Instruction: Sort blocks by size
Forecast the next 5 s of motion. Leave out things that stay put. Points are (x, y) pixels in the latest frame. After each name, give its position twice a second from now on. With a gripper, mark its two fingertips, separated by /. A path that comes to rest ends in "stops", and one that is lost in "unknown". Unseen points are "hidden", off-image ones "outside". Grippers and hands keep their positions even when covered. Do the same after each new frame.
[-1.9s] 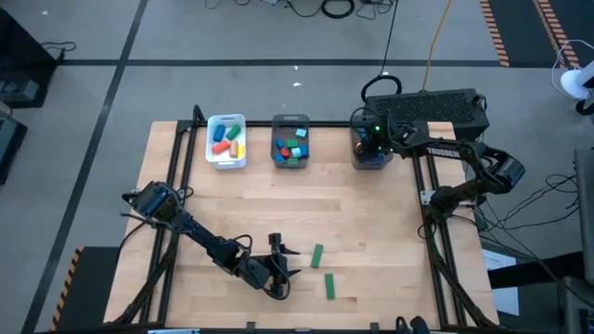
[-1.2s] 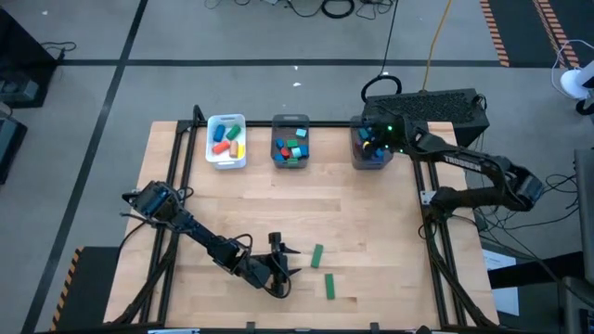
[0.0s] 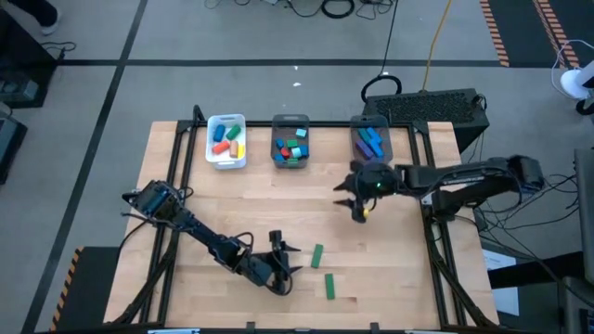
green rectangular block: (316, 256) (316, 256) (316, 256) (316, 256) (315, 254) (313, 249) (314, 237) (324, 202) (340, 173) (359, 149) (367, 136)
robot's right gripper: (333, 201)/(334, 190) (319, 235)/(316, 224) (315, 254)/(309, 243) (317, 260)/(309, 251) (320, 259)/(313, 251) (316, 256)/(313, 252) (313, 240)/(311, 235) (321, 205)/(320, 200) (338, 177)/(339, 172) (353, 151)/(356, 147) (365, 140)/(369, 137)

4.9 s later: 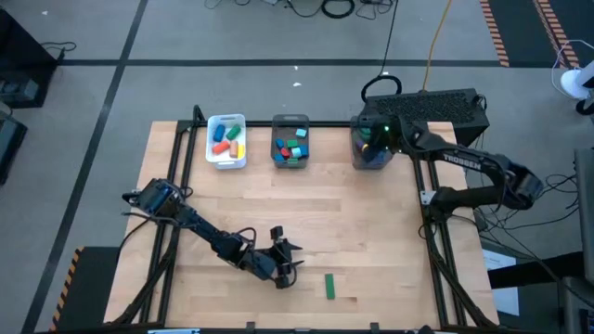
robot's right gripper: (364, 141)/(367, 138) (367, 145)/(371, 142) (362, 145)/(369, 141) (362, 141)/(369, 136) (359, 139)/(366, 133) (346, 175)/(348, 165) (340, 214)/(338, 203) (331, 255)/(326, 244) (333, 277)/(325, 269) (336, 281)/(326, 278) (335, 279)/(325, 278)

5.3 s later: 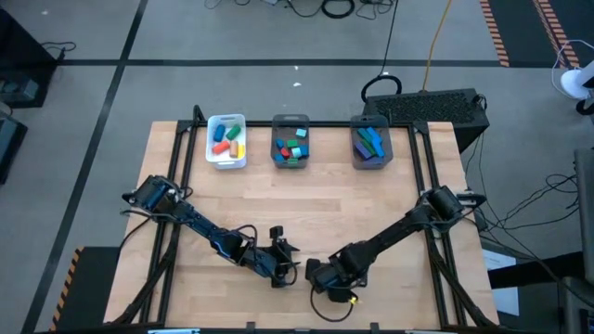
green rectangular block: hidden hidden hidden hidden (342, 191) (354, 150) (364, 130) (366, 134) (367, 138) hidden hidden
robot's right gripper: (335, 280)/(326, 279) (331, 282)/(326, 280) (342, 266)/(338, 264) (345, 235)/(341, 232) (349, 194)/(347, 190) (360, 155)/(361, 150) (366, 129)/(369, 126) (367, 139)/(370, 136) (370, 146)/(374, 143) (369, 146)/(373, 142) (360, 136)/(363, 133)

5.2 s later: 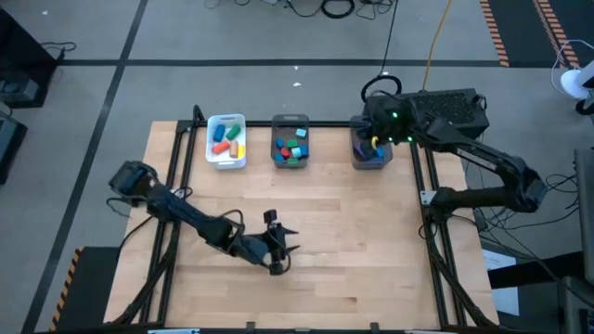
robot's left gripper: (299, 235)/(300, 247) (287, 207)/(289, 219) (264, 198)/(265, 201) (258, 196)/(258, 196) (239, 185)/(239, 185) (223, 183)/(223, 183) (223, 183)/(223, 184) (224, 185)/(224, 185) (228, 187)/(228, 188) (232, 192)/(232, 193) (233, 193)/(233, 194)
robot's right gripper: (355, 134)/(357, 133) (329, 165)/(329, 165) (327, 198)/(327, 198) (320, 202)/(320, 202) (346, 192)/(346, 192) (361, 193)/(361, 193) (369, 191)/(369, 191) (373, 192)/(373, 192) (376, 191)/(376, 191) (374, 195)/(374, 195) (373, 196)/(373, 196)

